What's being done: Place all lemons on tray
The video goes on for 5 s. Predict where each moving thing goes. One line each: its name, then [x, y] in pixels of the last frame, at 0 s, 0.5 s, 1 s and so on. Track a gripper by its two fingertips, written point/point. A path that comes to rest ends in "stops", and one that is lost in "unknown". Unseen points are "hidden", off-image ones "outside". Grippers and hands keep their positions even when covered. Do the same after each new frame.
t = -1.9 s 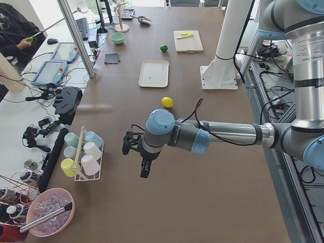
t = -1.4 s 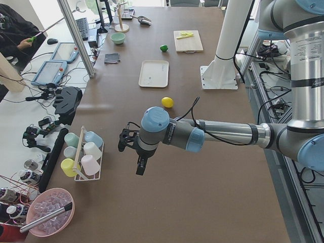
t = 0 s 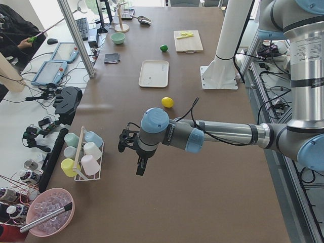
left gripper: [139, 175]/[141, 172] [133, 170]/[135, 167] [128, 165]/[130, 161] [130, 154]/[132, 150] [132, 143]/[133, 140] [134, 135]/[135, 132] [135, 129]/[136, 125] [136, 122]/[137, 119] [138, 115]/[139, 112] [141, 108]/[142, 105] [149, 105]/[150, 101]
right gripper: outside outside [155, 11]/[155, 10] [155, 24]/[155, 22] [155, 37]/[155, 35] [157, 44]/[157, 42] [161, 47]/[161, 45] [164, 50]/[164, 47] [164, 48]/[164, 46] [163, 47]/[163, 44] [162, 45]/[162, 42]

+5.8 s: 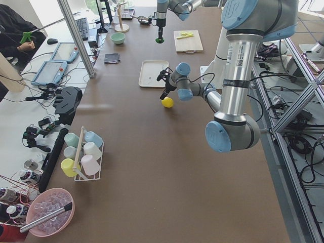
yellow lemon: [168, 102] [168, 102] [168, 102] [168, 102] [168, 103] [169, 102] [170, 99] [170, 95] [166, 84] [161, 74] [158, 73]
green lime: [159, 41] [160, 41] [161, 41] [161, 45] [160, 49] [160, 52] [159, 54] [158, 56] [156, 59] [153, 63] [152, 64]
left gripper: [161, 99]/[162, 96] [160, 99]/[161, 95] [159, 98]/[160, 95] [160, 101]/[160, 98] [161, 104]/[161, 100] [162, 105]/[163, 101] [164, 102]/[165, 98] [165, 98]/[166, 94] [161, 87]/[162, 83] [157, 77]/[157, 73] [154, 75]/[155, 72]
right gripper: [160, 42]/[160, 39] [161, 42]/[161, 39] [162, 42]/[162, 40] [161, 46]/[161, 44] [161, 50]/[161, 48] [160, 53]/[160, 51] [160, 54]/[160, 52] [159, 56]/[159, 54] [156, 59]/[156, 57] [153, 62]/[153, 60] [153, 58]/[153, 56]

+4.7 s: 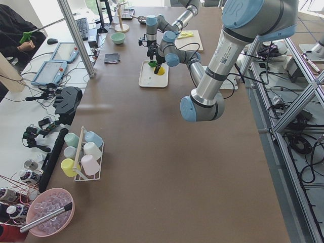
yellow lemon: [160, 70] [157, 74] [155, 78] stops
left gripper: [155, 73]/[156, 70] [153, 76]/[154, 73] [151, 79]/[152, 76] [146, 79]/[147, 75] [139, 81]/[140, 78] [121, 103]/[122, 100] [122, 141]/[124, 138] [130, 171]/[132, 168] [134, 182]/[136, 178] [135, 185]/[136, 180] [136, 186]/[137, 182]
right gripper: [152, 63]/[152, 61] [153, 55]/[153, 53] [154, 47]/[154, 45] [156, 39]/[156, 37] [158, 31]/[158, 29] [158, 20]/[158, 18] [160, 11]/[160, 9] [162, 7]/[162, 5] [163, 5]/[163, 4] [165, 5]/[165, 4] [166, 5]/[166, 4]

